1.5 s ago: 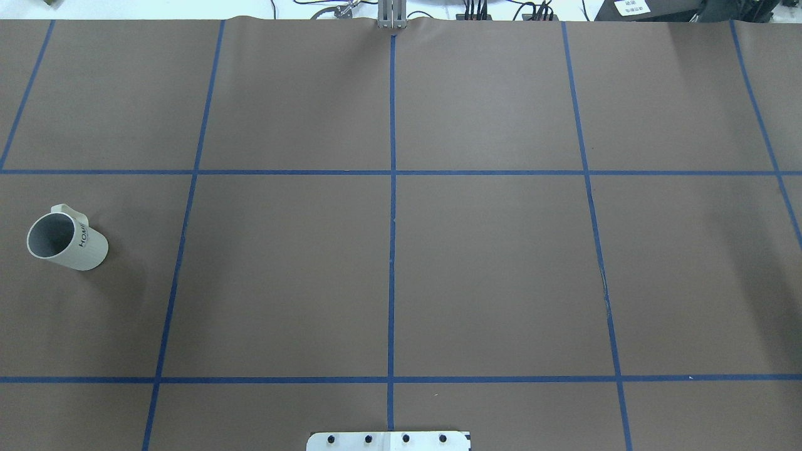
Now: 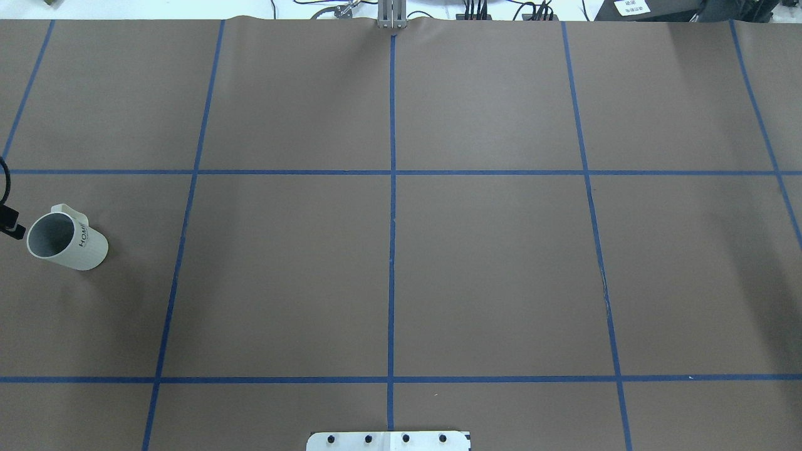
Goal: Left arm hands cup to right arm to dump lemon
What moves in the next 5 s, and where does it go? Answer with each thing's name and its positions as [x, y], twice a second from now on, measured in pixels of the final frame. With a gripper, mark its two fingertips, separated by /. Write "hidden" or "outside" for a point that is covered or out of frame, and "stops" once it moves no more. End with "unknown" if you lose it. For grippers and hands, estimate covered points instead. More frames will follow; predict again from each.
white mug: [68, 239] [68, 239] [68, 239] [68, 239] [66, 234] [85, 206] [149, 170] [233, 158] [300, 138] [340, 126] [366, 123]
robot's left gripper: outside/[23, 235] outside/[44, 240] [12, 239]/[53, 238] [31, 235]/[53, 235] [36, 234]/[38, 234] [40, 205]/[42, 205] [117, 164]/[119, 164] [207, 157]/[209, 157] [273, 140]/[275, 139] [330, 114]/[332, 113] [358, 103]/[360, 102]
robot's right gripper: outside outside outside outside outside outside [789, 178]/outside [736, 169]/[760, 144] [643, 163]/[671, 138] [561, 158]/[593, 133] [493, 196]/[532, 171]

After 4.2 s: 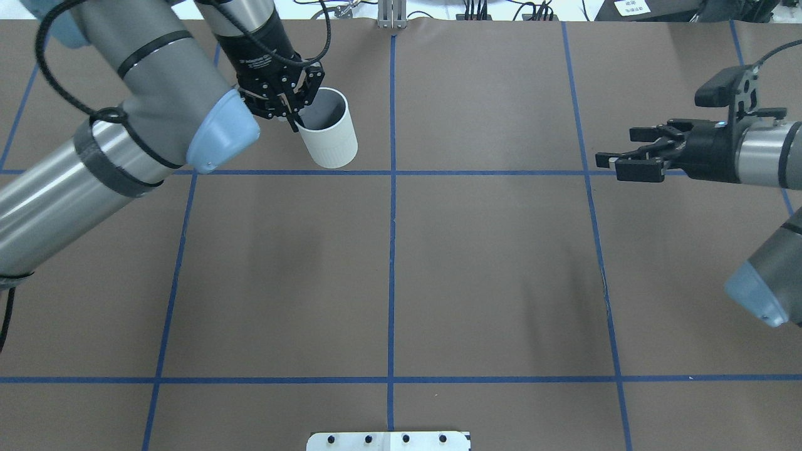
white mug: [326, 128] [351, 125] [377, 122] [402, 119] [413, 125] [422, 131] [431, 137] [436, 141] [440, 143] [444, 146] [449, 150]
robot's left gripper: [298, 127]/[300, 127] [345, 110]/[347, 109] [360, 101]/[362, 101] [377, 115]/[379, 114] [396, 132]/[398, 131] [404, 134]/[406, 134] [407, 136]/[409, 135] [411, 142]/[413, 141] [414, 143]/[416, 142] [419, 148]/[421, 148] [423, 154]/[425, 153]
robot's right gripper: [598, 159]/[629, 135] [531, 166]/[566, 141] [470, 212]/[511, 187] [436, 210]/[480, 185] [414, 195]/[462, 171] [411, 182]/[462, 158] [415, 177]/[466, 155] [414, 171]/[465, 150] [413, 168]/[465, 147] [415, 164]/[467, 144] [417, 162]/[469, 142]

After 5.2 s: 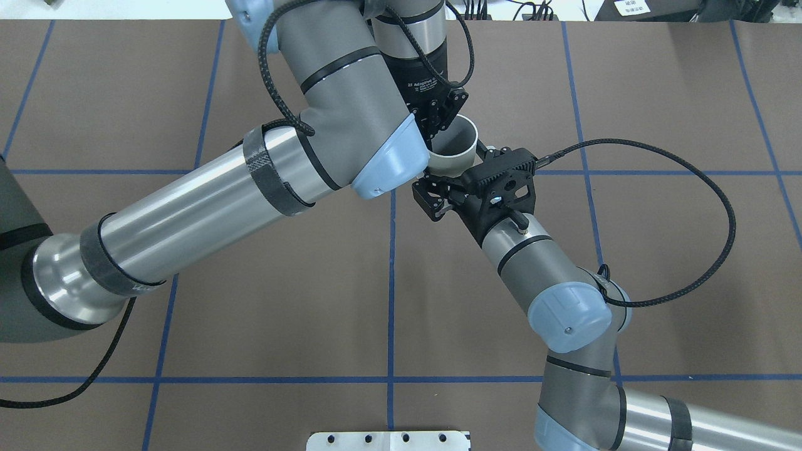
white mug: [451, 152] [453, 152] [454, 151] [455, 144] [459, 136] [511, 105] [561, 77] [626, 65] [724, 84] [792, 121] hidden
robot's left gripper: [424, 154]/[426, 154] [425, 155]/[427, 154] [427, 155]/[429, 154] [414, 159]/[443, 146] [391, 144]/[449, 118] [385, 137]/[443, 111] stops
robot's right gripper: [418, 163]/[470, 143] [419, 162]/[470, 142] [419, 161]/[467, 143] [420, 159]/[466, 142] [430, 147]/[476, 130] [483, 113]/[530, 98] [527, 86]/[573, 73] [590, 73]/[635, 64] [696, 80]/[744, 74] outside outside

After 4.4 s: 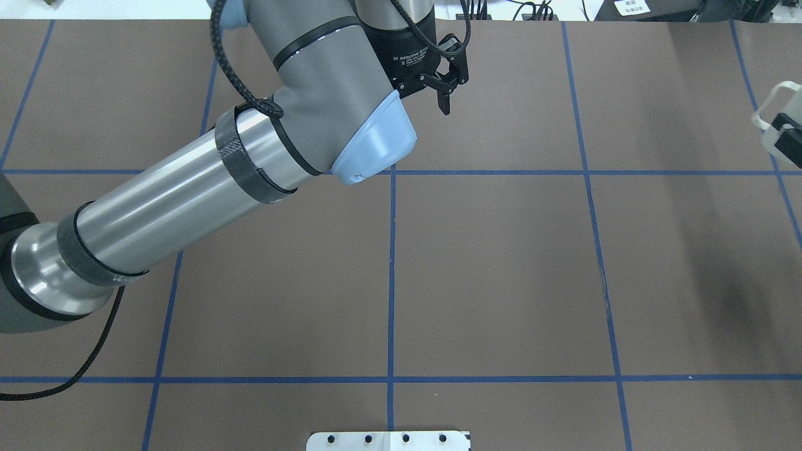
robot's left gripper: [385, 137]/[442, 112] [386, 136]/[443, 111] [386, 135]/[443, 110] [387, 135]/[445, 109] [388, 135]/[446, 110] [388, 135]/[445, 110] [387, 131]/[445, 106] [388, 125]/[447, 100] [388, 123]/[447, 99] [392, 122]/[452, 97] [392, 118]/[452, 93]
robot's right gripper: [778, 116]/outside outside outside outside outside outside outside outside outside outside outside

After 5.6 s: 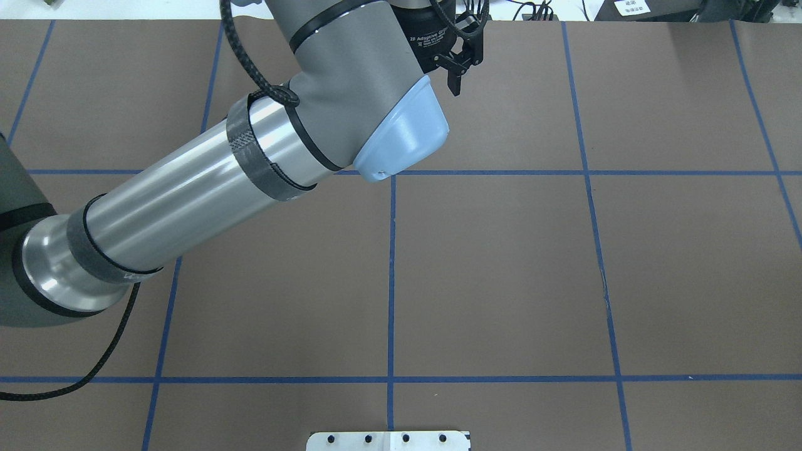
white mug: hidden hidden hidden hidden hidden hidden hidden hidden [723, 72] [619, 82] [535, 108]
robot's left gripper: [391, 117]/[451, 92] [391, 116]/[452, 91] [389, 114]/[450, 90] [387, 114]/[447, 90] [384, 116]/[444, 92] [378, 120]/[437, 97] [371, 124]/[429, 102] [369, 116]/[427, 94] [362, 101]/[420, 79] [358, 91]/[416, 71] [358, 85]/[416, 67]
robot's right gripper: outside outside outside outside outside outside outside outside [699, 56]/[722, 73] [593, 77]/[626, 84] [495, 110]/[537, 109]

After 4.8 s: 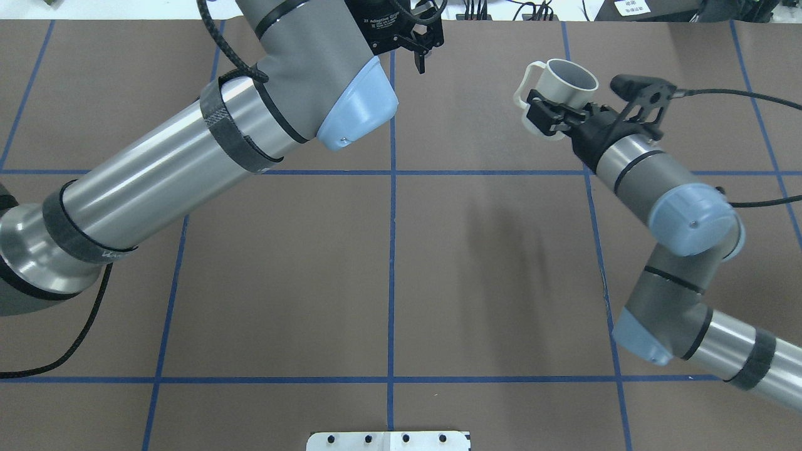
white mug: [558, 98] [505, 122] [469, 138] [449, 147] [444, 148] [444, 152] stops
robot's left gripper: [359, 89]/[417, 70] [359, 80]/[413, 64] [370, 85]/[420, 67] [395, 114]/[440, 93] [403, 127]/[444, 110] [400, 133]/[436, 119] [402, 143]/[434, 130] [407, 142]/[440, 129] [408, 152]/[441, 140] [413, 155]/[439, 146] [416, 155]/[436, 147]
robot's right gripper: [531, 94]/[570, 97] [467, 127]/[510, 122] [436, 147]/[481, 138] [420, 151]/[467, 143] stops

